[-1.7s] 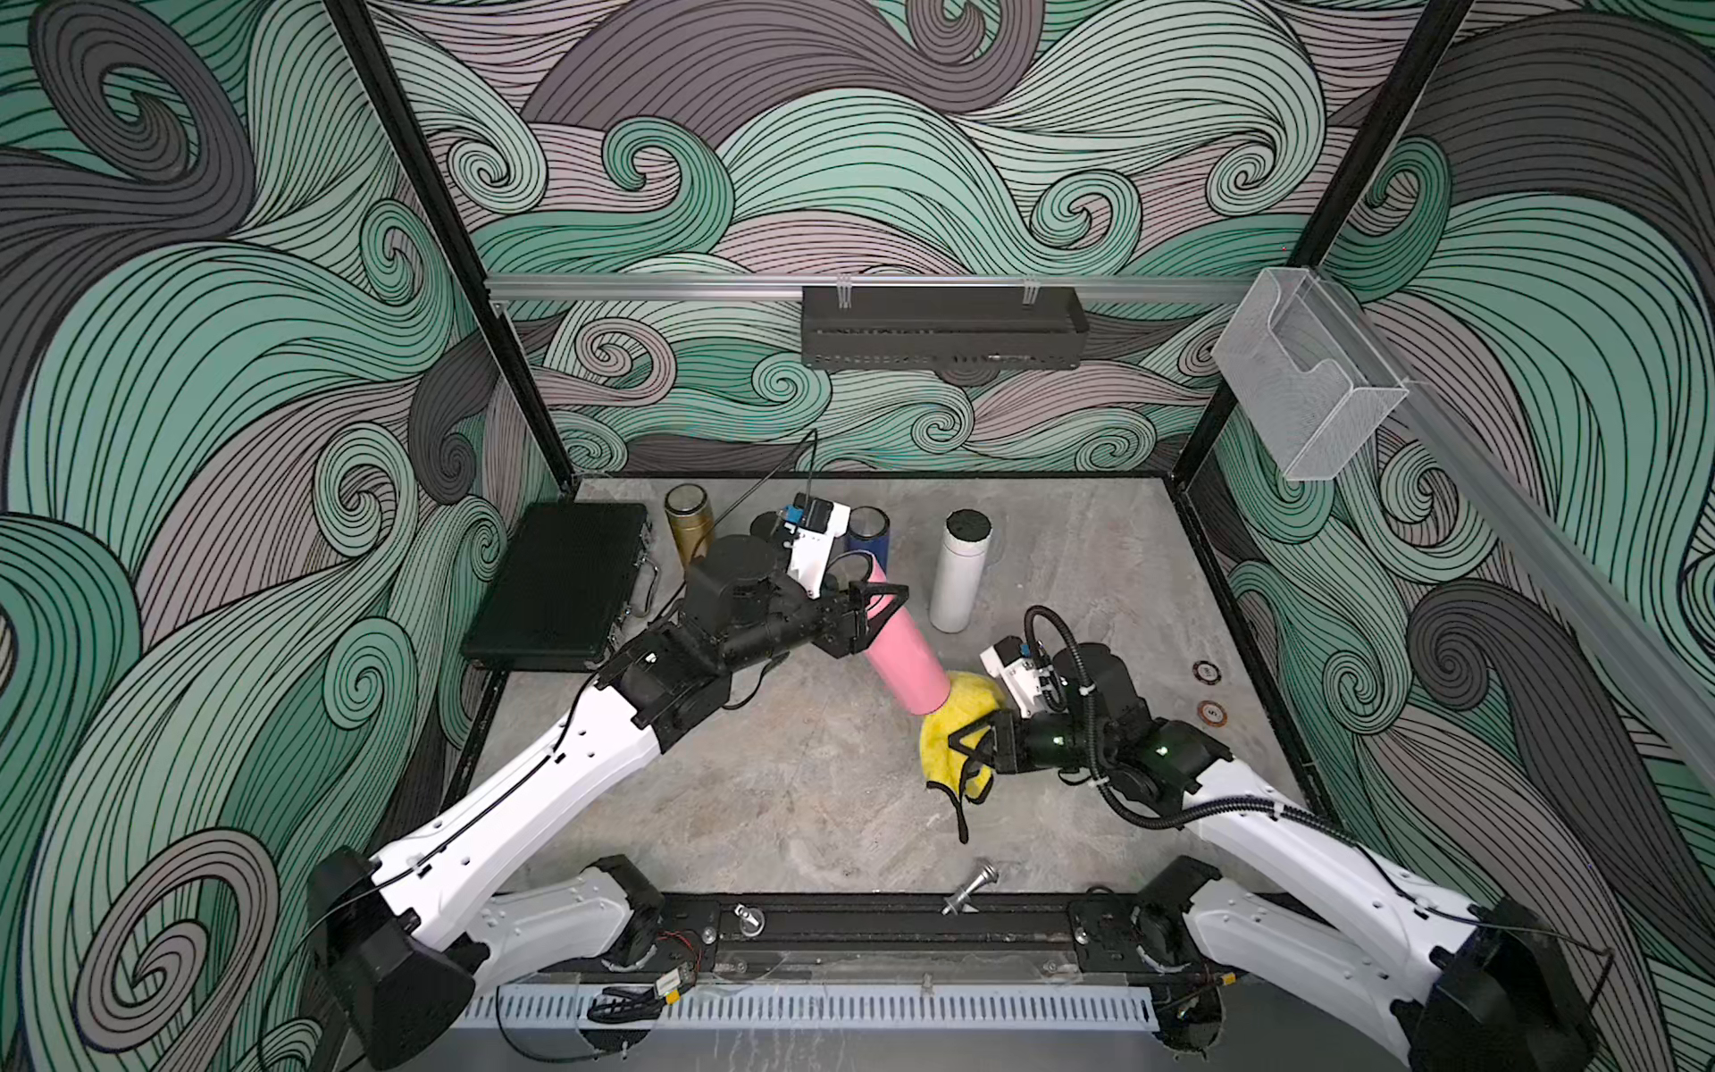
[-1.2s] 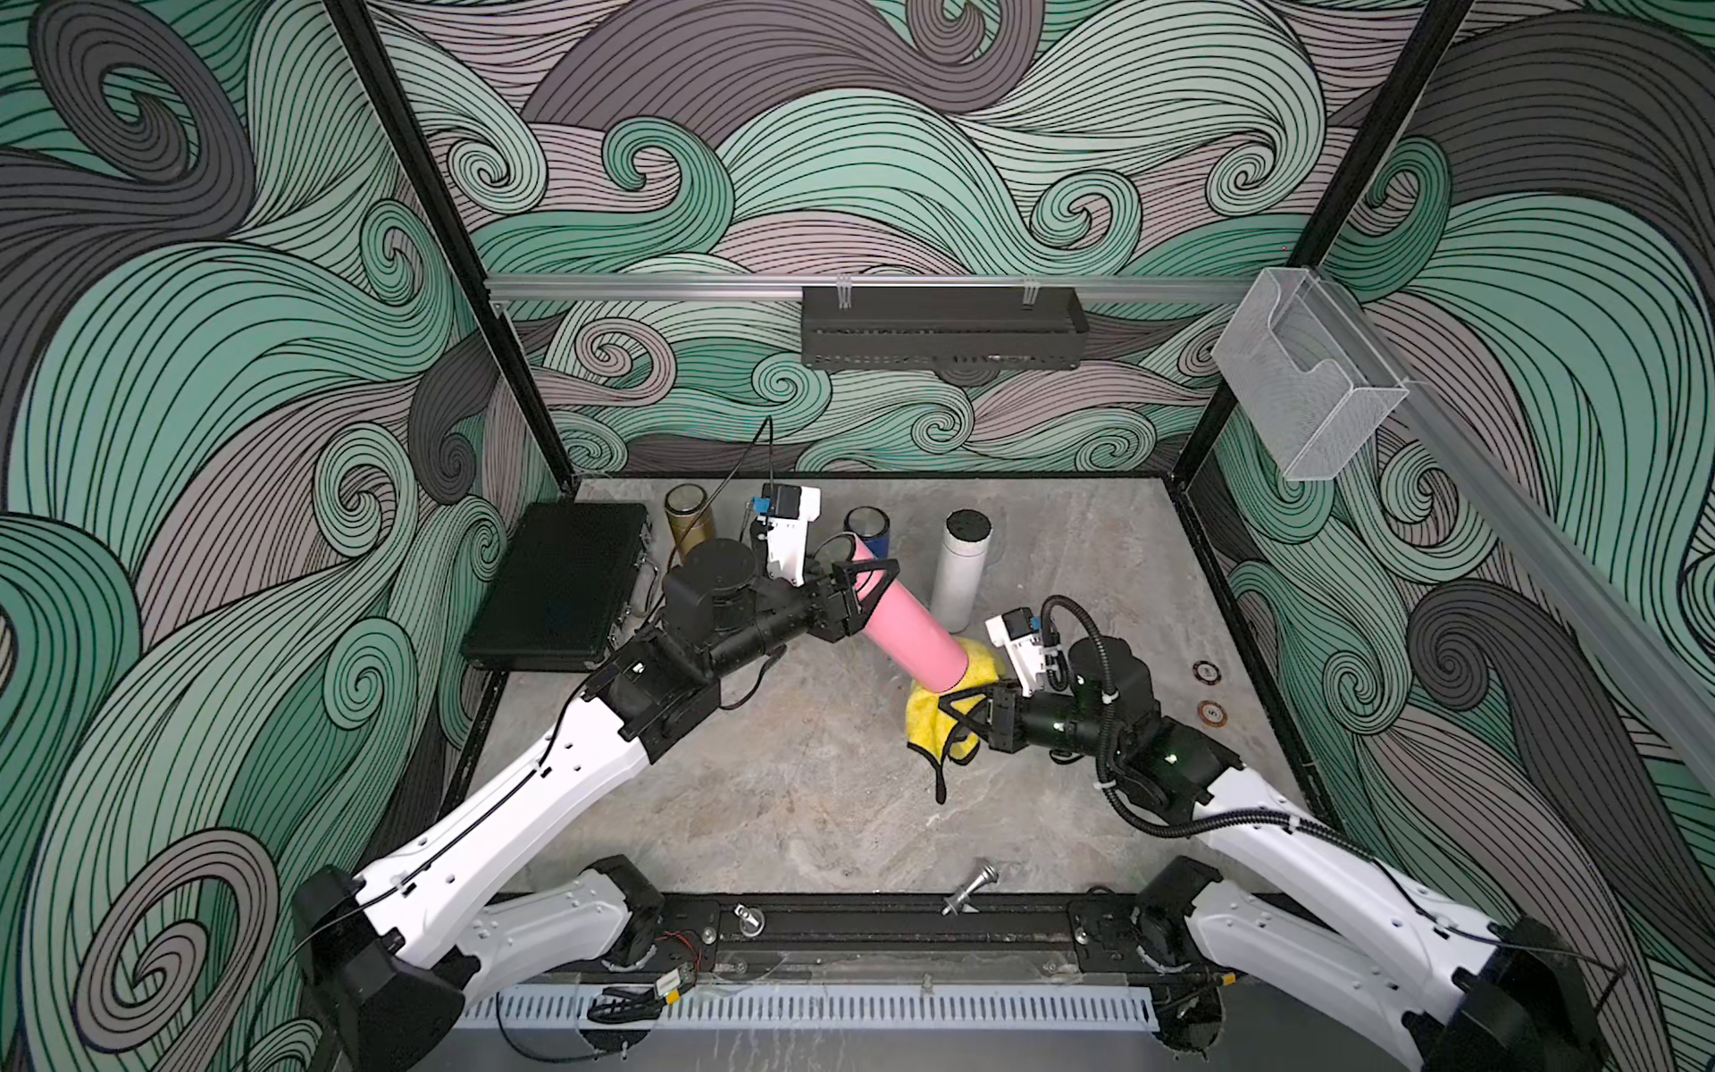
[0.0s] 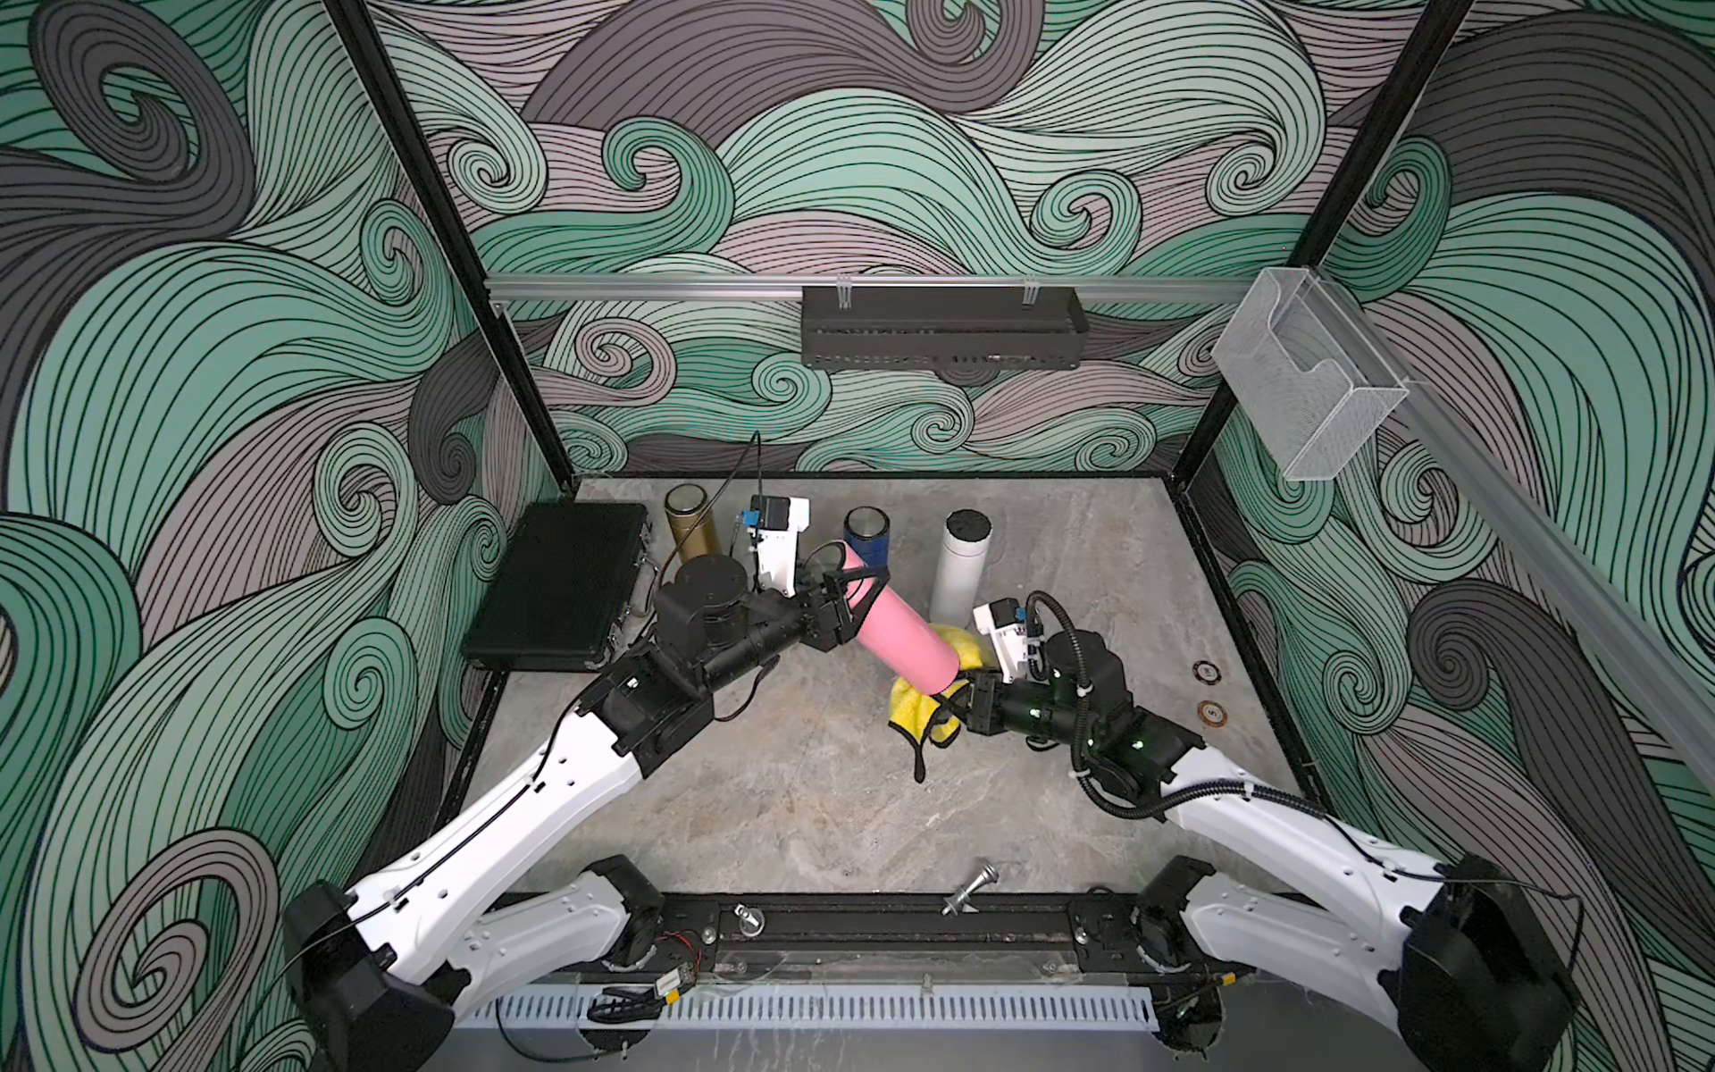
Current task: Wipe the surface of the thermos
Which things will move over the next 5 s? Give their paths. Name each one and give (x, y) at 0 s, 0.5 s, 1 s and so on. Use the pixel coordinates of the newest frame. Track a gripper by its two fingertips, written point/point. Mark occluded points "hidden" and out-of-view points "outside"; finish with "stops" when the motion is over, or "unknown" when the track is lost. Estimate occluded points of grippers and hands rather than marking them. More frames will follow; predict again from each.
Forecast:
pink thermos: (892, 622) (890, 620) (879, 634) (866, 655) (859, 668) stops
yellow cloth: (932, 691) (975, 694) (1012, 690) (1033, 687) stops
left gripper: (849, 627)/(887, 571) (847, 625)/(885, 571) (847, 632)/(889, 592) (851, 646)/(896, 624) (852, 657)/(900, 636) (851, 661)/(900, 639) (855, 660)/(907, 628) (817, 635)/(860, 608) (747, 620)/(778, 601) (694, 619)/(721, 606) (657, 624)/(686, 608)
right gripper: (935, 694)/(941, 705) (967, 696)/(970, 705) (1003, 684)/(1005, 696) (1031, 672)/(1032, 685) (1024, 671)/(1025, 684) (1013, 670)/(1016, 687) (1005, 658)/(1009, 688) (969, 651)/(975, 685) (888, 644)/(905, 682) (833, 646)/(857, 686) (831, 641)/(863, 678)

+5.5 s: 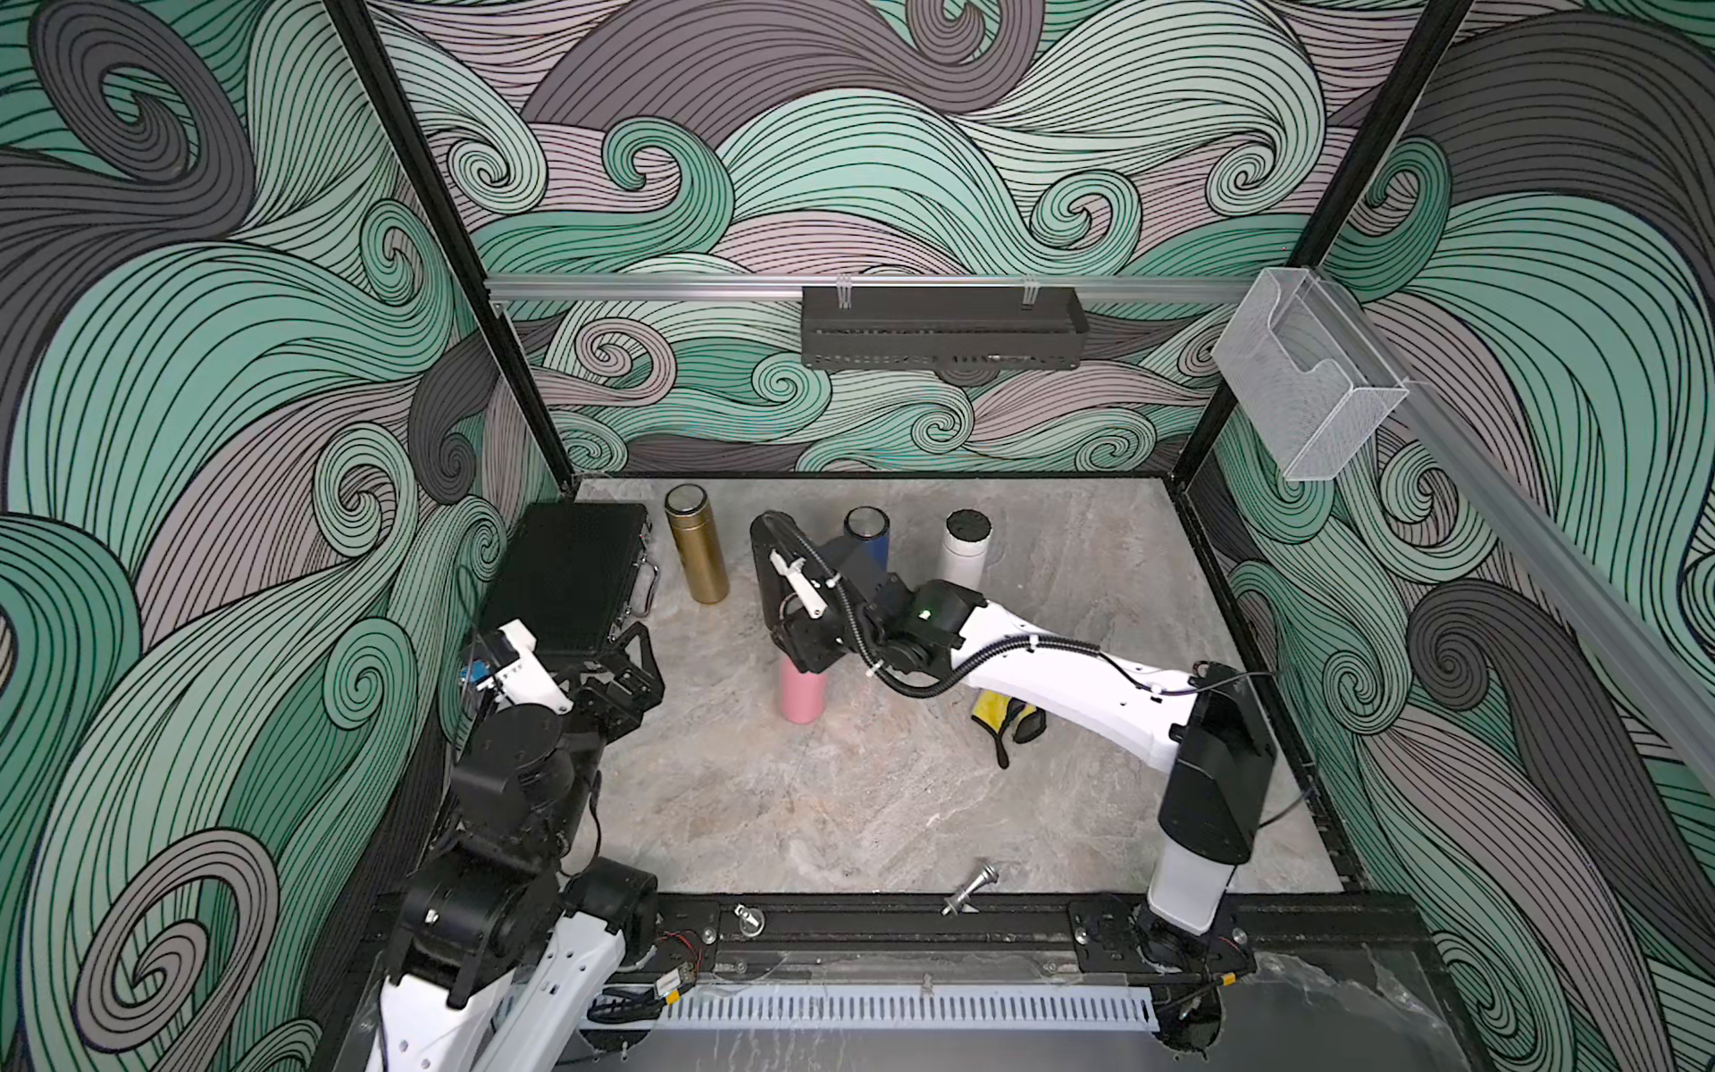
pink thermos: (799, 665) (689, 616) (704, 612) (780, 592) (1042, 525) (1072, 531) (1047, 519) stops
left gripper: (606, 646)/(643, 627) (579, 678)/(614, 651) (585, 673)/(620, 647) (616, 646)/(654, 627) (665, 603)/(694, 590) (686, 587)/(715, 576) (709, 577)/(737, 574) (722, 565)/(751, 567) (726, 563)/(755, 568) (726, 563)/(756, 568) (745, 555)/(774, 563)
right gripper: (777, 632)/(809, 665) (667, 592)/(702, 621) (680, 595)/(715, 626) (756, 571)/(796, 608) (1029, 485)/(1048, 528) (1053, 485)/(1061, 523) (1034, 481)/(1040, 517) (1022, 482)/(1030, 515) (1014, 480)/(1024, 515) (1017, 462)/(1026, 499) (1026, 490)/(1042, 536)

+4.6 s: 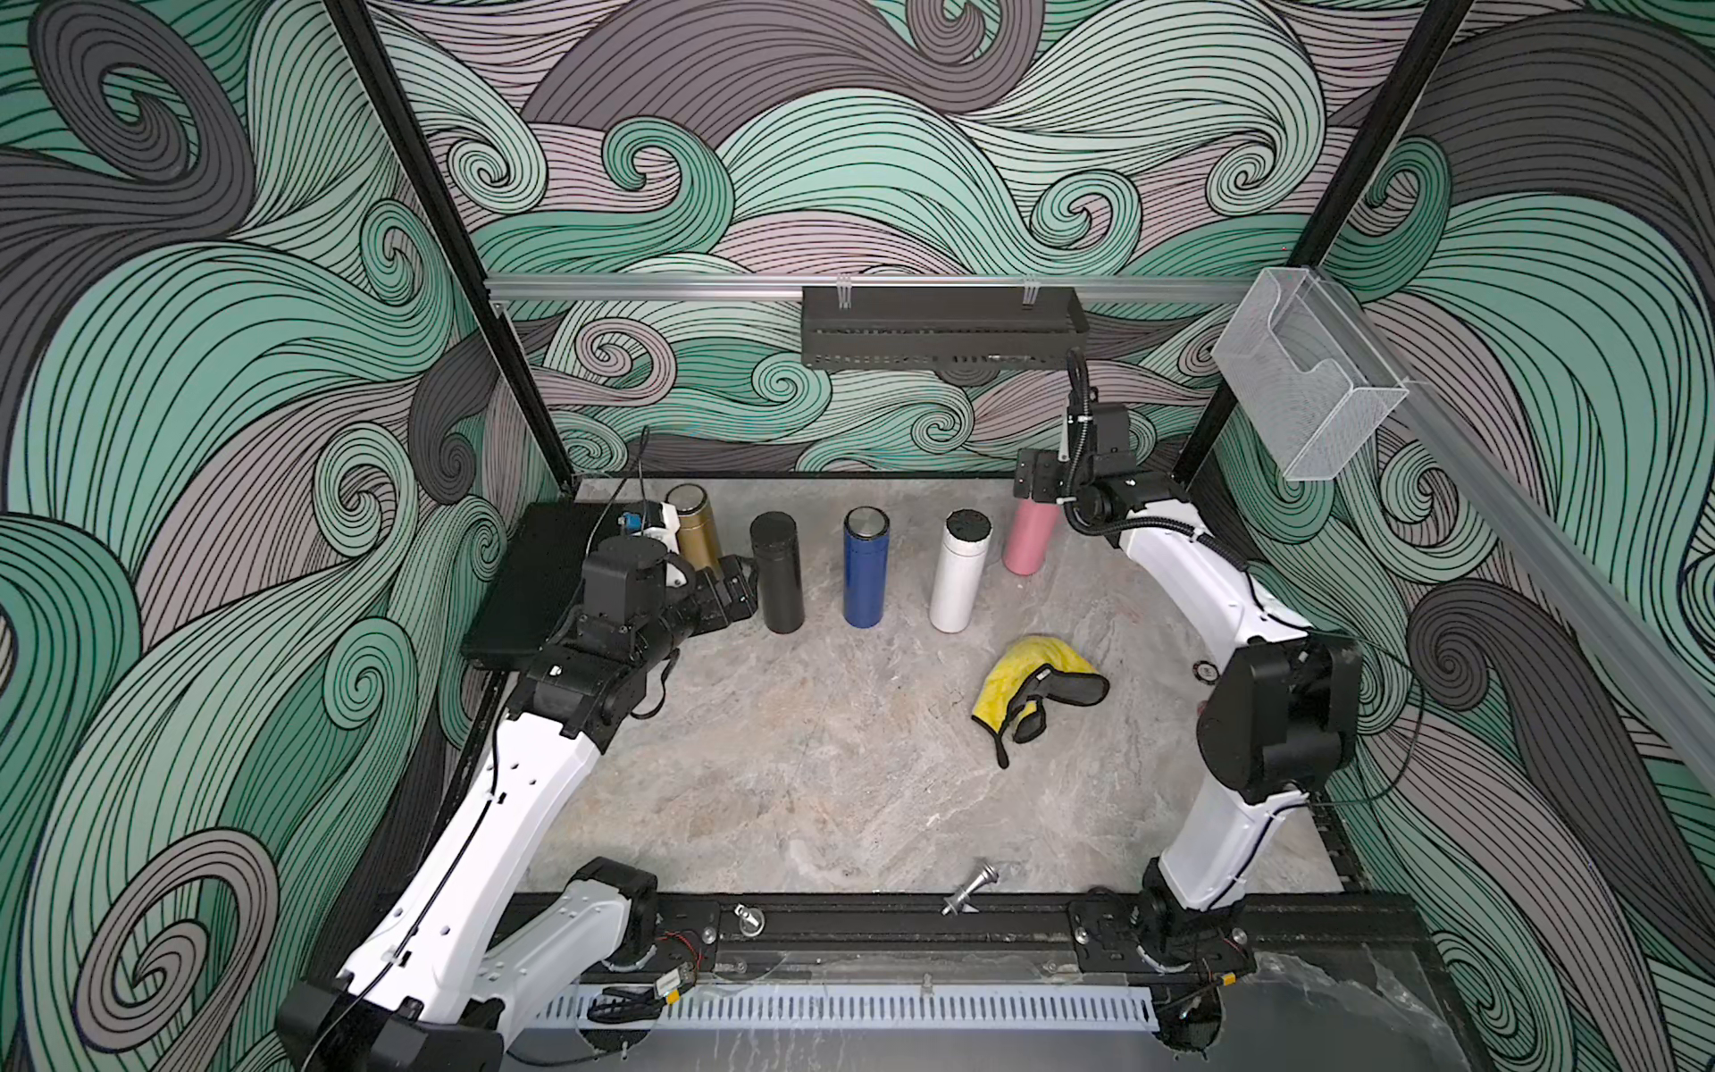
black thermos: (777, 571) (777, 571) (777, 571) (777, 571) (777, 571) (777, 571) (777, 571) (768, 580) (762, 606) (778, 634) (790, 657)
left gripper: (726, 563)/(756, 568) (751, 550)/(784, 558) (775, 535)/(822, 541) (769, 544)/(819, 553) (767, 546)/(816, 556) (764, 546)/(812, 557) (764, 545)/(810, 555) (752, 555)/(795, 563) (739, 580)/(779, 586) (751, 604)/(791, 610) (766, 624)/(807, 630)
right gripper: (1018, 458)/(1026, 496) (1024, 507)/(1038, 552) (1013, 571)/(1019, 614) (1016, 571)/(1021, 616) (1016, 573)/(1021, 616) (1016, 574)/(1021, 617) (1020, 574)/(1023, 618) (1027, 606)/(1027, 649) (1029, 647)/(1026, 690) (1011, 652)/(1014, 694) (1024, 670)/(1026, 689)

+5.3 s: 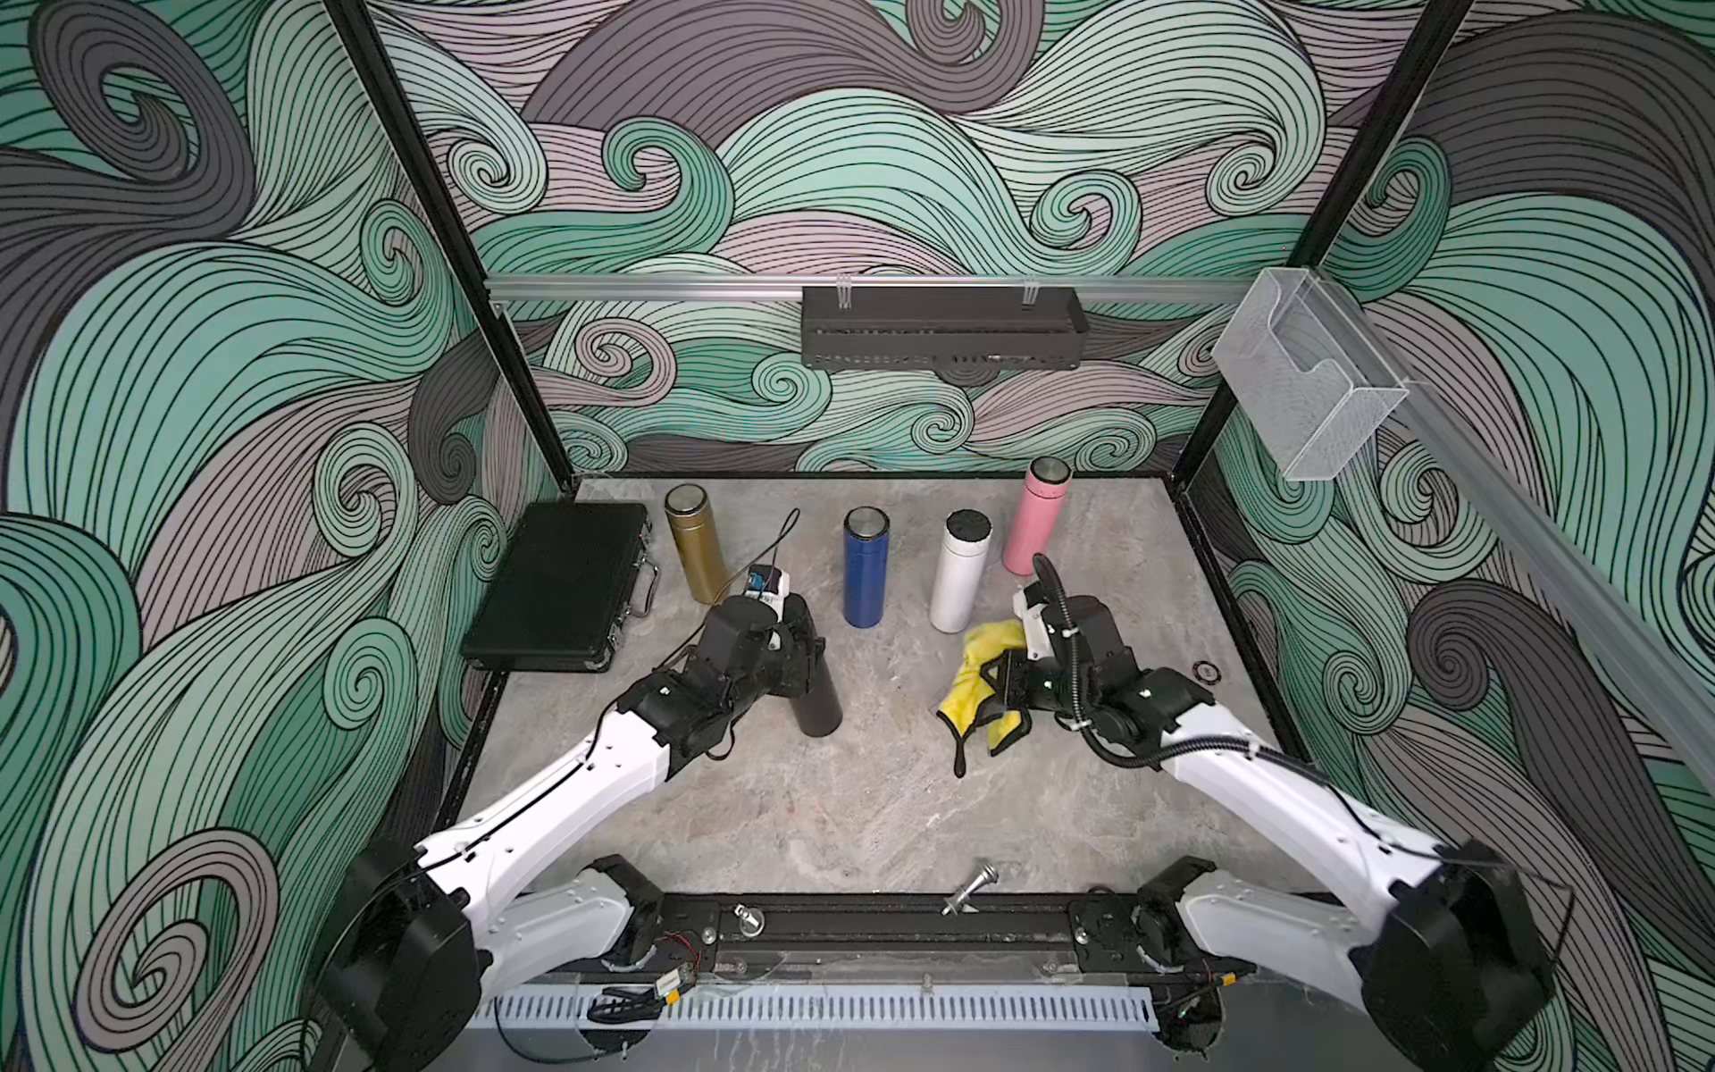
black thermos: (807, 667) (825, 678) (821, 678) (819, 674) (819, 671) (821, 668) (811, 643) (805, 616) (810, 639) (810, 638) (801, 610)
yellow cloth: (989, 681) (879, 574) (832, 593) (824, 599) (821, 596) (829, 611) (875, 678) (841, 676) (861, 643) (866, 650) (839, 655)
left gripper: (782, 641)/(823, 646) (804, 654)/(844, 659) (800, 652)/(838, 661) (797, 649)/(834, 661) (797, 647)/(833, 658) (799, 644)/(837, 653) (790, 623)/(830, 623) (781, 610)/(822, 597) (784, 630)/(824, 614) (783, 629)/(823, 615) (774, 607)/(814, 592)
right gripper: (983, 667)/(989, 681) (871, 560)/(876, 571) (826, 579)/(830, 590) (816, 586)/(819, 596) (812, 582)/(815, 592) (820, 598)/(823, 608) (862, 665)/(865, 675) (830, 663)/(835, 674) (854, 629)/(860, 640) (855, 645)/(859, 655) (825, 646)/(830, 656)

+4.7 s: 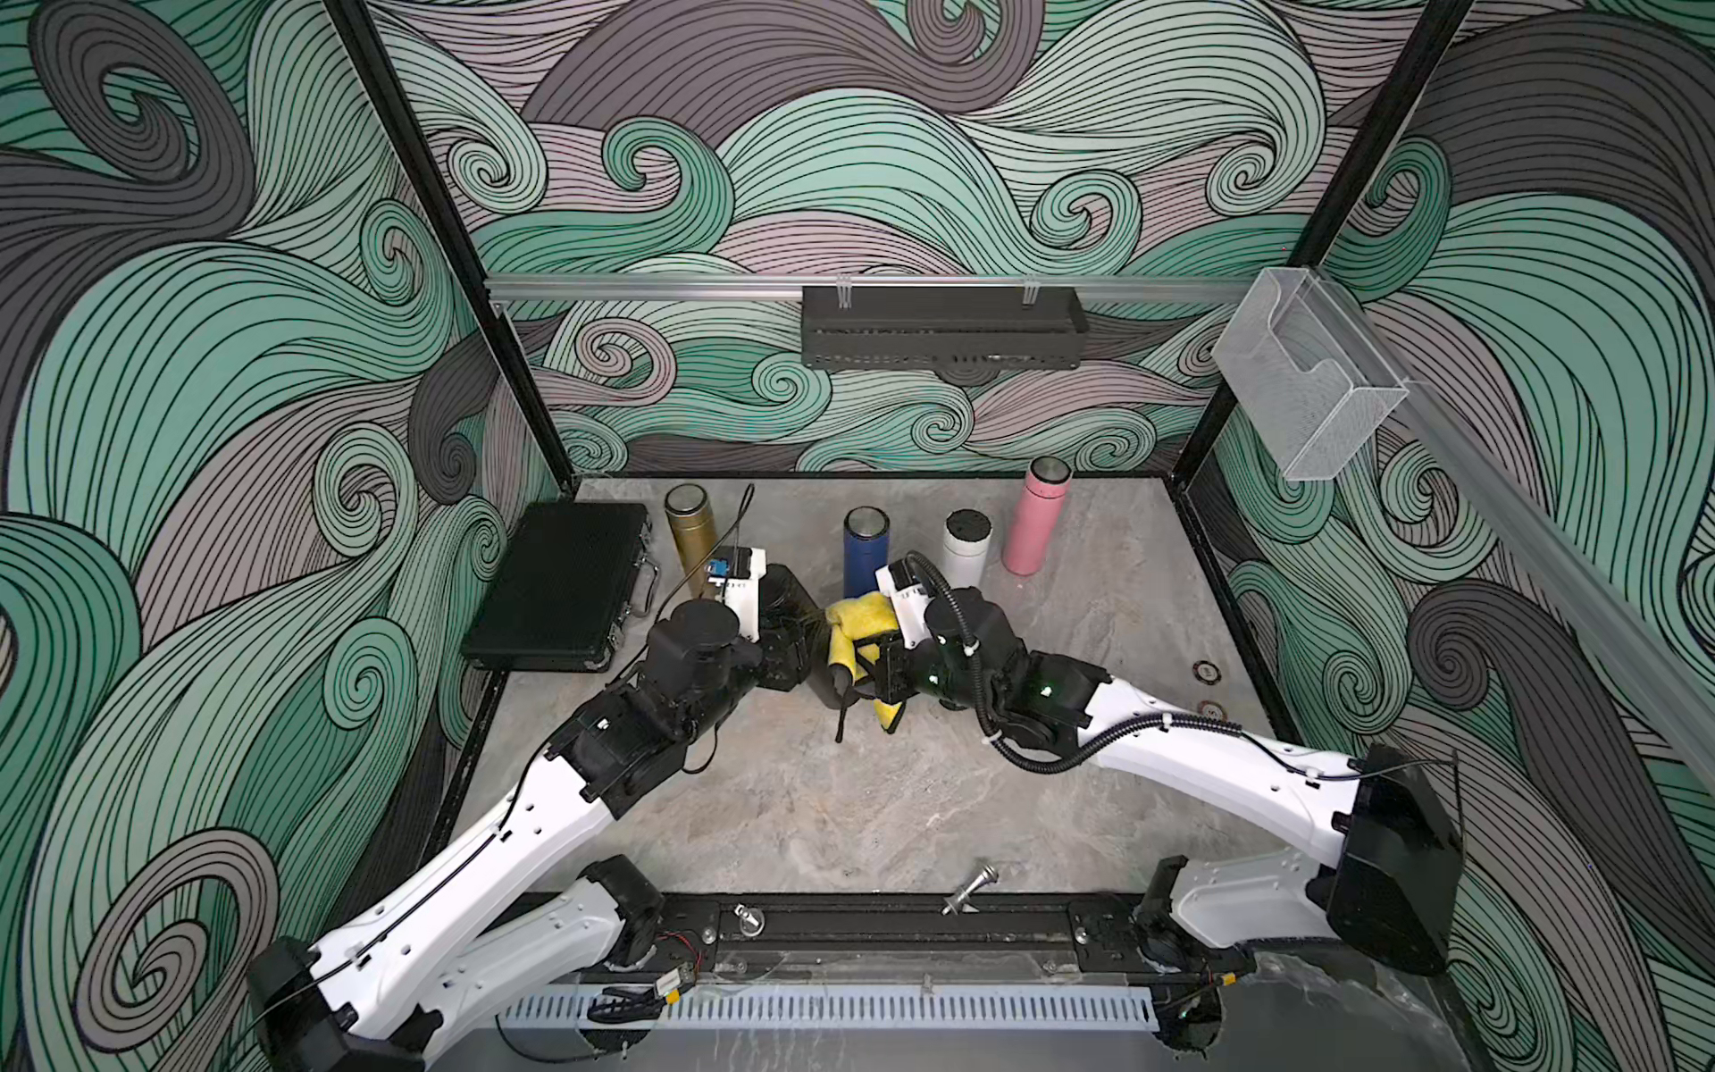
black thermos: (809, 635) (797, 597) (795, 599) (778, 578) (780, 579) (777, 574) (777, 581) (819, 619) (845, 649) (850, 707) (854, 720)
yellow cloth: (866, 657) (825, 654) (828, 695) (793, 669) (816, 692) (772, 667) (854, 660) (877, 637) (908, 702) (920, 655) (892, 702)
left gripper: (782, 627)/(823, 614) (770, 597)/(810, 581) (768, 600)/(806, 580) (756, 590)/(791, 561) (751, 590)/(778, 555) (745, 582)/(775, 545) (755, 592)/(787, 562) (795, 615)/(832, 599) (821, 644)/(859, 631) (829, 688)/(867, 692) (833, 696)/(873, 710)
right gripper: (852, 654)/(855, 665) (812, 641)/(817, 652) (815, 681)/(818, 692) (782, 648)/(785, 659) (805, 676)/(808, 687) (762, 646)/(764, 656) (846, 643)/(851, 654) (861, 619)/(865, 629) (892, 686)/(895, 696) (904, 636)/(906, 647) (875, 686)/(878, 697)

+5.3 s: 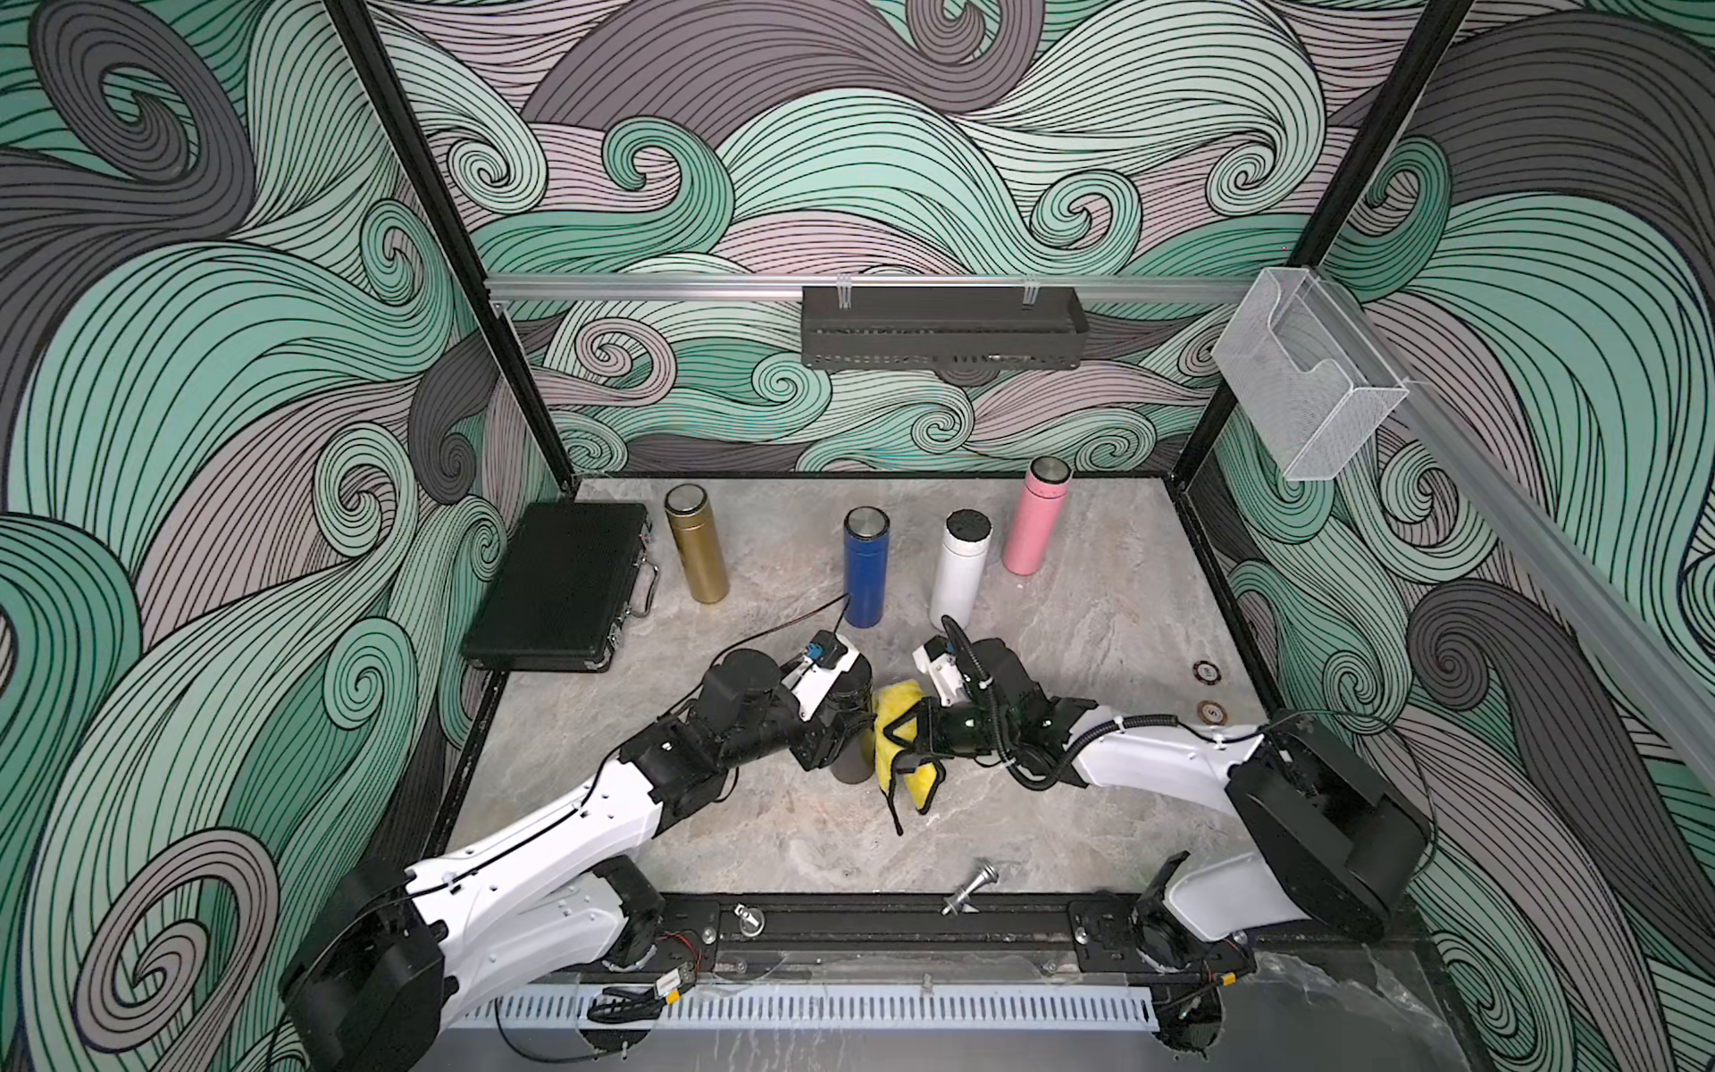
yellow cloth: (906, 740) (895, 670) (903, 696) (893, 667) (873, 647) (877, 673) (856, 671) (859, 649) (864, 644) (868, 653) (853, 620)
right gripper: (884, 726)/(887, 737) (871, 657)/(874, 667) (879, 681)/(882, 691) (871, 651)/(874, 662) (851, 634)/(854, 645) (851, 660)/(853, 670) (827, 658)/(829, 668) (834, 633)/(837, 644) (843, 628)/(845, 639) (849, 637)/(852, 647) (834, 604)/(836, 615)

